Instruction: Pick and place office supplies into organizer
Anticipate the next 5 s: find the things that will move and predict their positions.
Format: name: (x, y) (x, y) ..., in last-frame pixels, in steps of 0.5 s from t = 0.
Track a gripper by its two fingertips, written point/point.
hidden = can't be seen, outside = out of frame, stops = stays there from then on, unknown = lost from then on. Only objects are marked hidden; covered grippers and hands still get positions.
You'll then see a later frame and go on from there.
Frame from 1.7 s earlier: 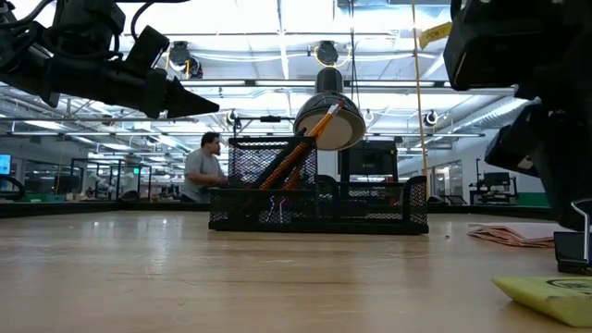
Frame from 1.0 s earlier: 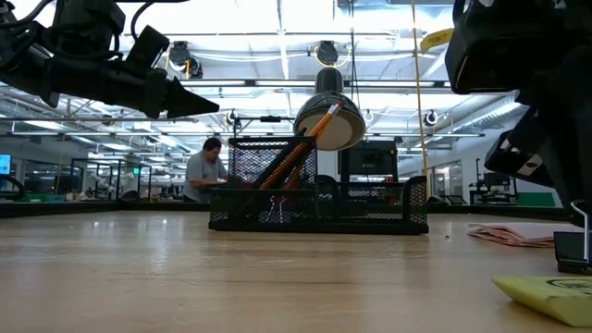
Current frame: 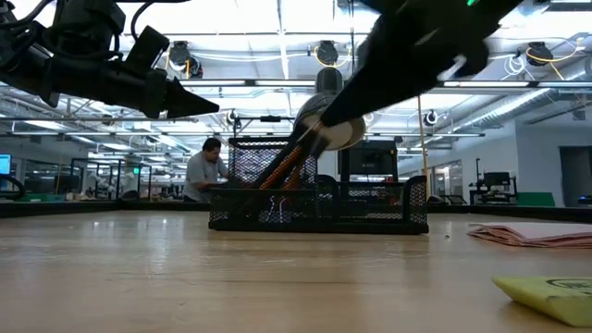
black binder clip: (312, 142) (289, 156) (268, 172) (262, 182) (263, 179) (264, 177) (267, 178) (270, 179) (270, 179) (269, 193) (268, 211)
robot's right gripper: (322, 129)/(322, 129) (285, 152)/(285, 152) (278, 173)/(278, 173) (279, 195)/(279, 195) (296, 215)/(296, 215) (305, 226)/(305, 226) (318, 237)/(318, 237) (322, 242)/(322, 242) (325, 244)/(325, 244) (330, 246)/(330, 246) (332, 249)/(332, 247)

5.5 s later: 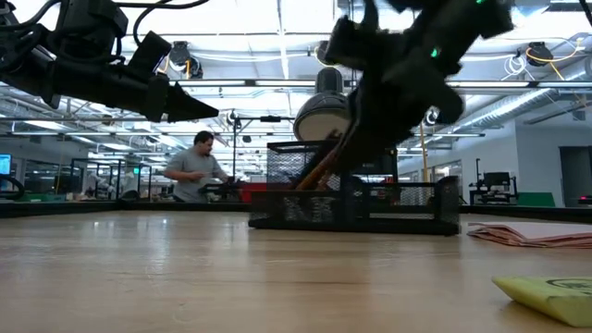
robot's left gripper: (219, 113)/(219, 113) (222, 113)/(222, 114) (263, 159)/(263, 159) (288, 173)/(288, 174) (288, 174)/(288, 175) (282, 185)/(281, 185) (280, 185)/(280, 186) (280, 184)/(280, 185) (283, 172)/(283, 173) (262, 114)/(262, 114) (246, 86)/(245, 86)
robot's right gripper: (327, 183)/(326, 182) (335, 142)/(335, 142) (379, 161)/(379, 161) (437, 246)/(437, 246) (425, 252)/(425, 252) (423, 252)/(423, 252) (414, 250)/(414, 250) (417, 253)/(417, 253) (413, 225)/(413, 225) (401, 151)/(401, 151) (394, 177)/(394, 177)

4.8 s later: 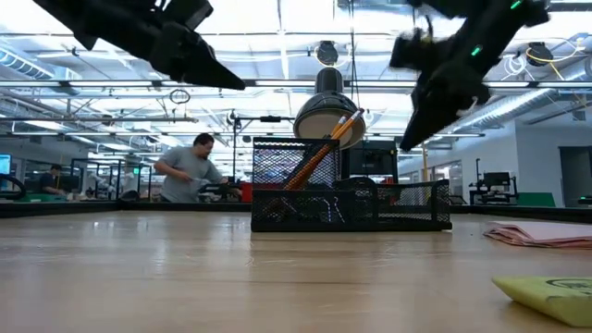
robot's right gripper: (398, 158)/(398, 158) (389, 198)/(389, 198) (392, 199)/(392, 199) (393, 200)/(393, 200) (399, 147)/(399, 147) (492, 47)/(464, 68) outside outside outside outside outside

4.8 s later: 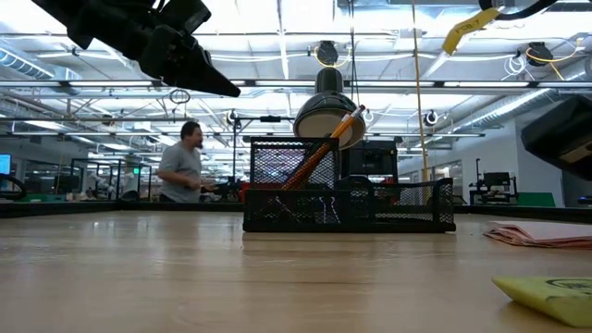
black binder clip: hidden hidden (409, 56) (362, 109) (316, 162) (308, 180) (310, 201) (306, 210) stops
robot's right gripper: outside outside (432, 38)/(432, 38) (326, 119)/(326, 119) (314, 160)/(314, 160) (316, 173)/(316, 173) (316, 186)/(316, 185) (316, 151)/(315, 147) outside/(399, 7) outside/(490, 131) outside/(509, 250)

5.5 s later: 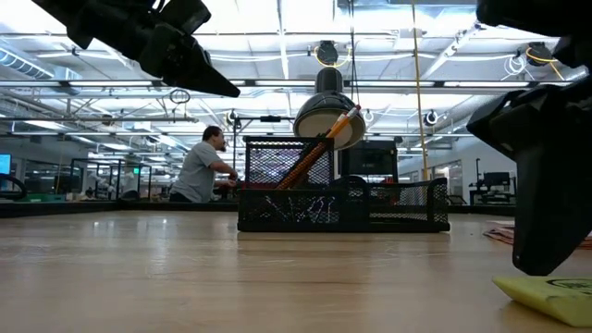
yellow eraser: (557, 297) (549, 293) (489, 256) (416, 210) (326, 162) (289, 172) (299, 191) (298, 202) stops
robot's left gripper: (241, 94)/(240, 94) (241, 95)/(240, 94) (241, 95)/(240, 94) (239, 98)/(239, 98) (236, 104)/(235, 104) (225, 120)/(225, 121) (225, 121)/(224, 121) (226, 119)/(226, 119) (232, 108)/(231, 108) (233, 99)/(232, 100) (235, 94)/(234, 95)
robot's right gripper: outside/(544, 306) outside outside/(574, 329) (502, 284)/(476, 276) (319, 162)/(317, 161) (288, 174)/(290, 172) (301, 193)/(302, 190) (299, 192)/(301, 187) (303, 84)/(304, 88) (364, 85)/(364, 85) (389, 164)/(389, 164)

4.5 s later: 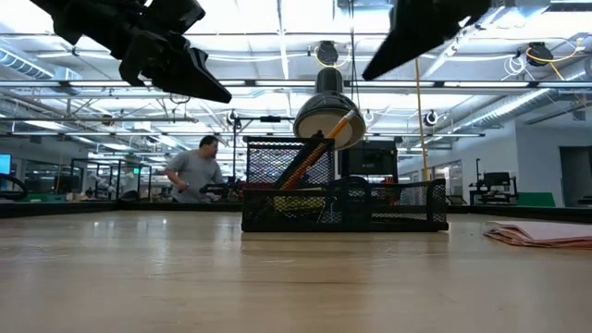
pink sticky note pad: (545, 234) (545, 234) (545, 234) (545, 234) (545, 234) (545, 234) (545, 234) (553, 238) (560, 241) stops
robot's left gripper: (233, 99)/(232, 100) (235, 94)/(234, 95) (235, 95)/(234, 95) (235, 95)/(234, 96) (235, 95)/(234, 96) (235, 95)/(234, 96) (236, 94)/(235, 94) (235, 95)/(234, 95) (233, 91)/(232, 91) (232, 80)/(230, 79) (232, 80)/(230, 80)
robot's right gripper: (364, 85)/(364, 85) (389, 164)/(389, 164) (382, 190)/(382, 190) (386, 194)/(386, 194) (387, 150)/(387, 150) (450, 148)/(450, 149) (501, 216)/(501, 216) (533, 250)/(533, 250) (554, 232)/(554, 232) (527, 229)/(527, 229) (520, 184)/(520, 184)

